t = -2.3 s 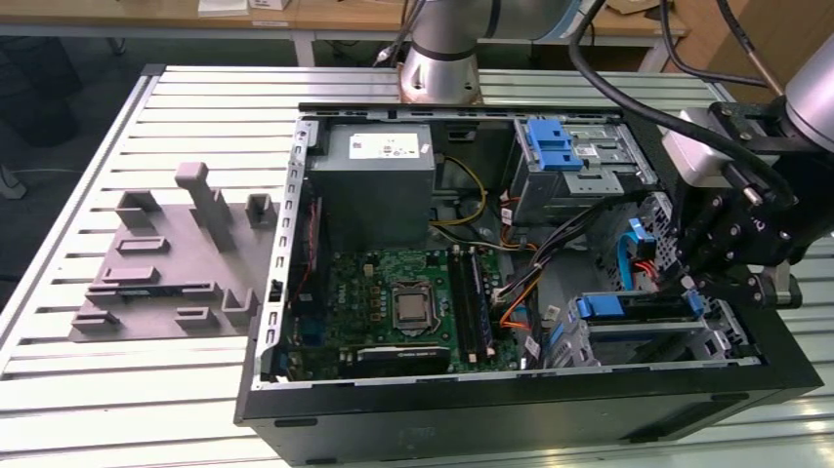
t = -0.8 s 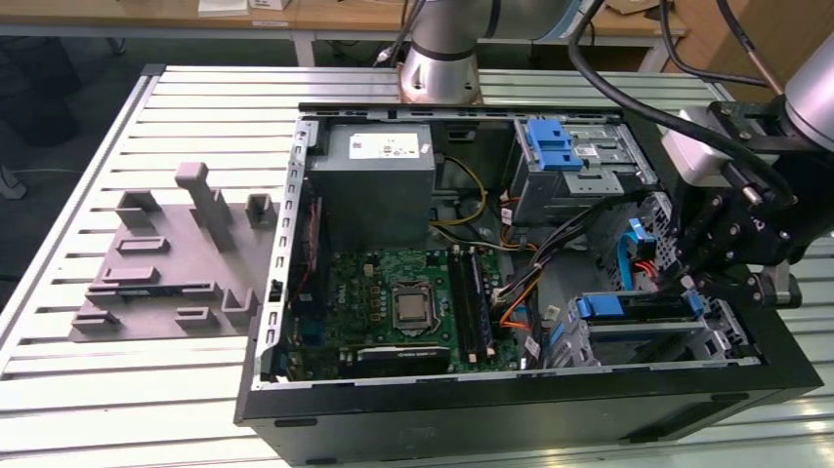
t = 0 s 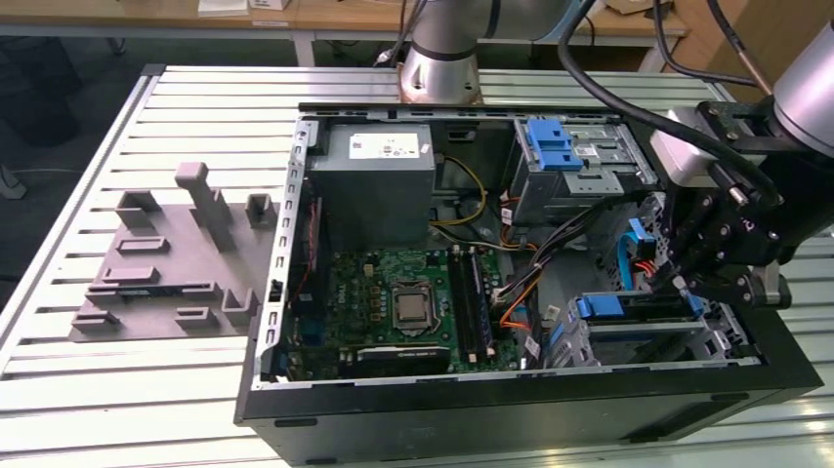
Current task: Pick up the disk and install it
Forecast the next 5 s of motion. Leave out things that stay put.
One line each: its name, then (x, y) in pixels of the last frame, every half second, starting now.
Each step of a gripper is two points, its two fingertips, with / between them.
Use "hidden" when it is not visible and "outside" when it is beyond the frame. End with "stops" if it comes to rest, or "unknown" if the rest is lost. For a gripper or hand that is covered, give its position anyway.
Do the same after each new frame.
robot gripper: (650, 286)/(655, 292) (654, 282)/(659, 289) (657, 279)/(662, 285) (660, 275)/(665, 282) (662, 272)/(667, 278) (661, 268)/(666, 275) (660, 265)/(665, 271) (658, 261)/(663, 268) (656, 258)/(661, 265) (654, 255)/(659, 261) (650, 250)/(656, 256)

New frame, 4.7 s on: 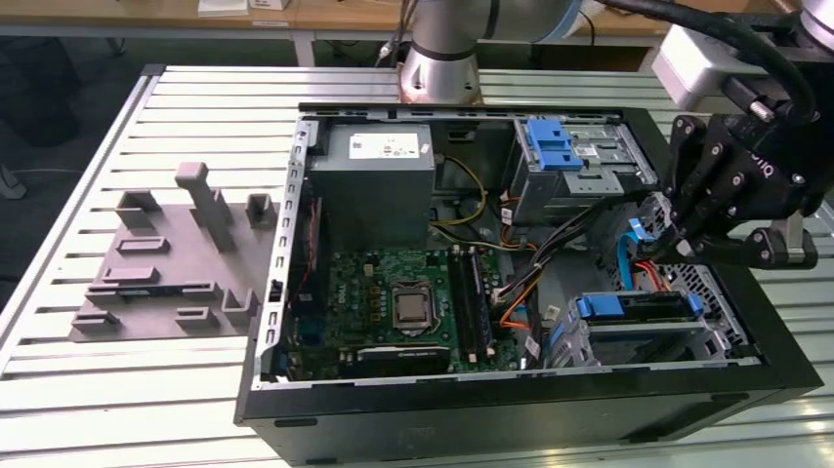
robot gripper: (653, 254)/(658, 260) (649, 247)/(654, 253) (645, 242)/(650, 249) (642, 238)/(650, 249) (639, 233)/(653, 255) (635, 232)/(650, 255) (633, 234)/(646, 255) (632, 240)/(642, 256) (631, 246)/(639, 257) (631, 252)/(637, 260) (631, 258)/(637, 266)

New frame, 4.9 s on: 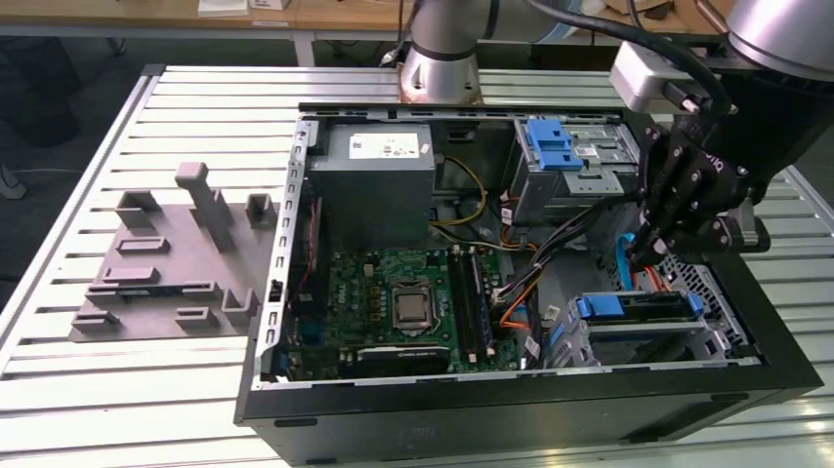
robot gripper: (631, 256)/(637, 264) (632, 266)/(638, 274) (635, 274)/(640, 282) (637, 280)/(642, 288) (637, 284)/(642, 292) (637, 287)/(642, 294) stops

